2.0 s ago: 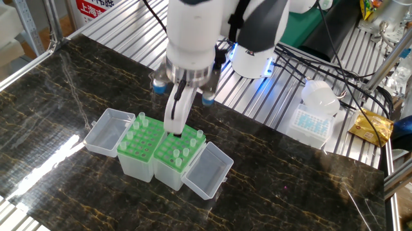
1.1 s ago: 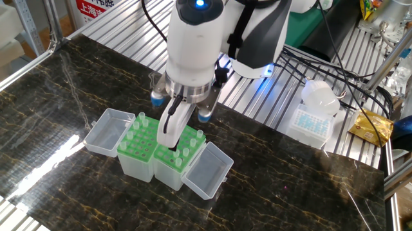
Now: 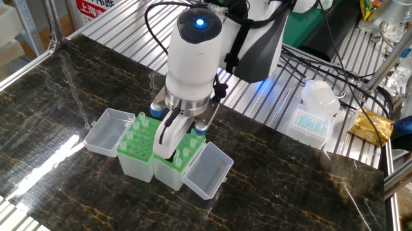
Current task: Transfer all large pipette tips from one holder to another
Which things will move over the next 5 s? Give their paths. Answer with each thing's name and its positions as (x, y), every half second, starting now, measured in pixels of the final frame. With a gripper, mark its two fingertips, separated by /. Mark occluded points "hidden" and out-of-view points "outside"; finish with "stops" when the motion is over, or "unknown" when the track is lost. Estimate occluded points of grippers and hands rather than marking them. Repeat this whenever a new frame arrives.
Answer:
gripper: (187, 134)/(172, 159) (187, 137)/(171, 161) (187, 139)/(170, 163) (187, 142)/(170, 165) (186, 143)/(170, 167) (186, 143)/(170, 167) (186, 143)/(170, 167) (186, 143)/(170, 167) (181, 150)/(176, 158) (180, 152)/(179, 154) (182, 149)/(181, 151)

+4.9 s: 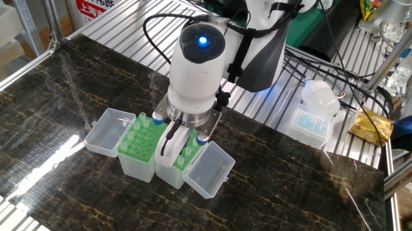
large clear pipette tip: (180, 160) (180, 157) (179, 151) (177, 146) (176, 141) (177, 137) (176, 134) (173, 133) (167, 132) (157, 132) (148, 132)
gripper: (182, 149)/(181, 151) (183, 142)/(182, 145) (184, 136)/(183, 139) (183, 128)/(182, 130) (180, 122)/(180, 125) (181, 118)/(180, 121) (180, 117)/(180, 119) (176, 115)/(176, 118) (171, 113)/(172, 116) (159, 111)/(160, 114) (148, 111)/(149, 114)

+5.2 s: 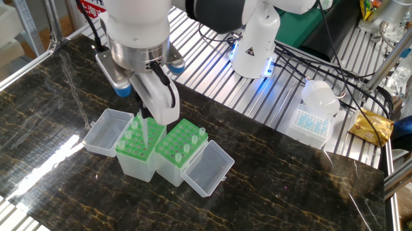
large clear pipette tip: (145, 132) (145, 132) (142, 131) (138, 130) (137, 131) (137, 133) (138, 135) (137, 138) (137, 139) (138, 143) (139, 152)
gripper: (144, 112)/(146, 114) (144, 113)/(145, 115) (137, 110)/(139, 113) (137, 111)/(139, 113) (136, 112)/(137, 114) (137, 113)/(138, 115) (138, 115)/(139, 117) (137, 119)/(139, 121) stops

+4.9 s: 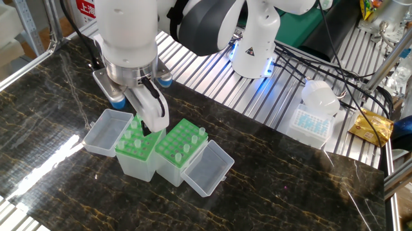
gripper: (138, 120)/(139, 122) (132, 112)/(145, 130) (140, 106)/(157, 132) (147, 105)/(163, 131) (160, 106)/(176, 132) (170, 109)/(186, 135) (179, 111)/(194, 137) (185, 114)/(200, 139) (191, 117)/(207, 142) (193, 117)/(209, 141) (195, 119)/(210, 143)

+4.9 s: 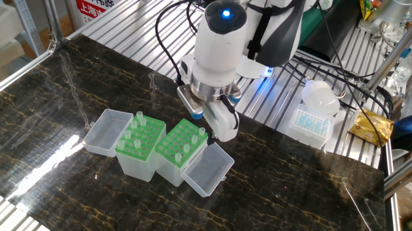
large clear pipette tip: (202, 140) (202, 140) (202, 140) (202, 140) (202, 140) (200, 139) (199, 137) (199, 136) (201, 128) (200, 122) (200, 116)
gripper: (195, 118)/(211, 142) (195, 121)/(211, 143) (195, 119)/(211, 142) (196, 117)/(212, 140) (196, 117)/(212, 140) (196, 117)/(212, 140) (196, 117)/(212, 140) (203, 127)/(204, 128) (205, 118)/(206, 119) (205, 111)/(206, 112) (204, 103)/(205, 105)

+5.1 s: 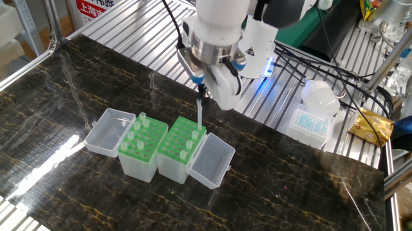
large clear pipette tip: (200, 116) (198, 110) (195, 106) (191, 105) (186, 104) (178, 103) (170, 102) (165, 103) (162, 103) stops
gripper: (203, 102)/(204, 103) (201, 96)/(202, 98) (199, 91)/(200, 92) (196, 88)/(197, 90) (190, 89)/(191, 90) (184, 88)/(185, 90) (176, 86)/(177, 88) (167, 86)/(168, 88) (163, 87)/(164, 89) stops

